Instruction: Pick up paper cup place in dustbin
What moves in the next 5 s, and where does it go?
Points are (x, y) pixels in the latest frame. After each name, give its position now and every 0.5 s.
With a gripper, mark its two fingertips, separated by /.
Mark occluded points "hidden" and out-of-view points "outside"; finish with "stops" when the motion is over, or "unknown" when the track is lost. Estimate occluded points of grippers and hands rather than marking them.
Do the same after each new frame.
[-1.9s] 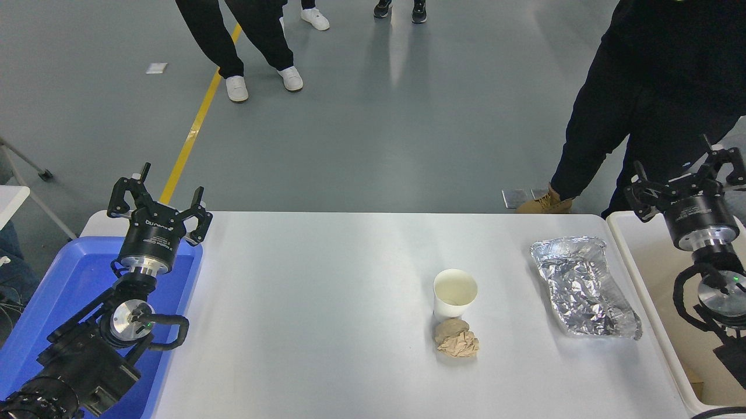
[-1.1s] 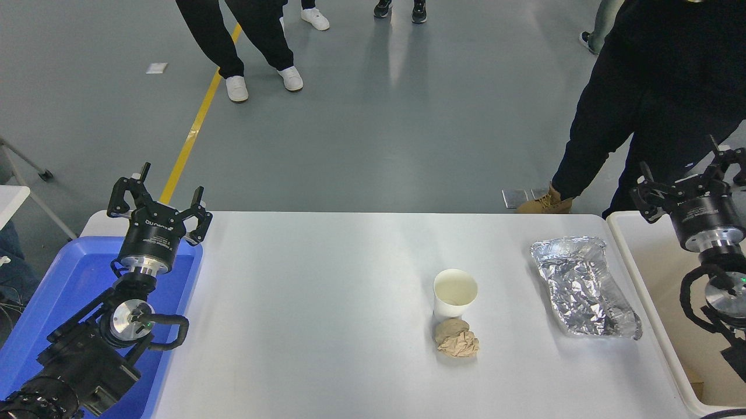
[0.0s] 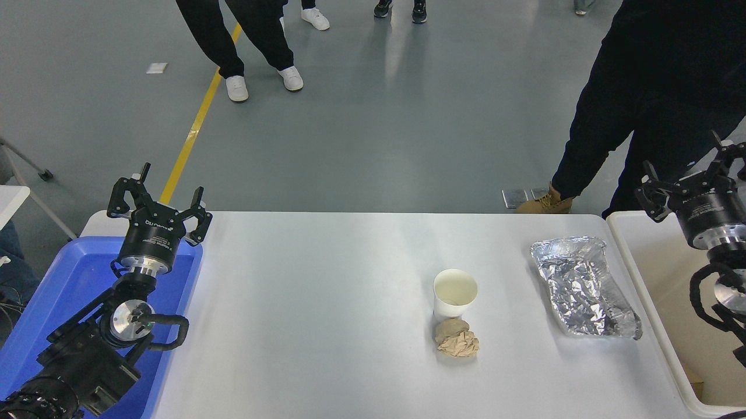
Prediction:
robot's right gripper: (704, 131)/(644, 159) (676, 97)/(636, 142) (586, 113)/(606, 153) (516, 126)/(560, 150) (479, 141)/(532, 153) (465, 197)/(521, 206) (454, 227)/(510, 235) (450, 277)/(502, 283) (459, 282)/(505, 288) (465, 290)/(508, 296) (488, 298)/(488, 298)

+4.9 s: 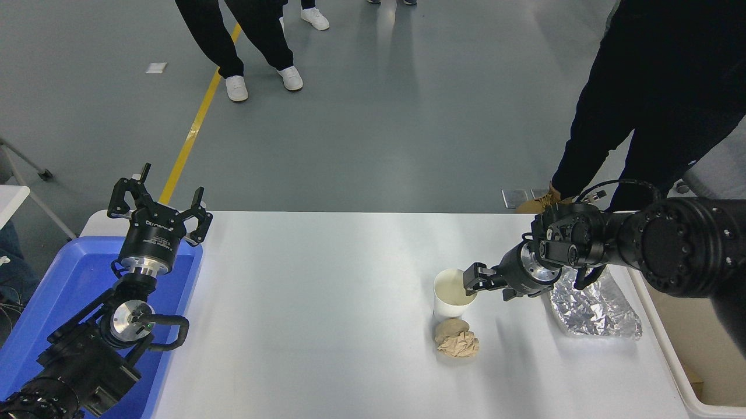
white paper cup: (455, 293) (461, 288) (458, 259) (467, 185) (483, 129) (508, 103) (602, 105) (685, 144) (727, 212) (740, 282) (723, 311)
robot's right gripper: (482, 298)/(491, 300) (487, 296)/(487, 296) (479, 271)/(479, 271) (490, 190)/(490, 190) (514, 121)/(514, 121) (530, 113)/(530, 113) (626, 111)/(626, 111) (708, 148)/(708, 148) outside outside (731, 322)/(741, 333)

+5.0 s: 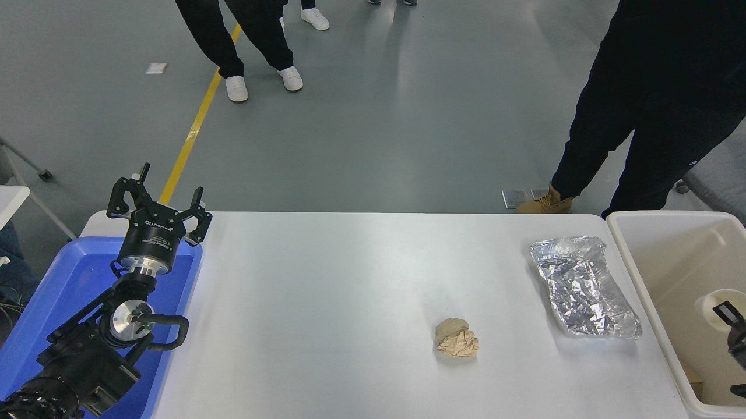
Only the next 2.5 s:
robot's right gripper: (729, 322)/(742, 334) (713, 293)/outside (663, 199)/(700, 232) (566, 156)/(610, 177) (512, 147)/(563, 167) (483, 185)/(543, 201)

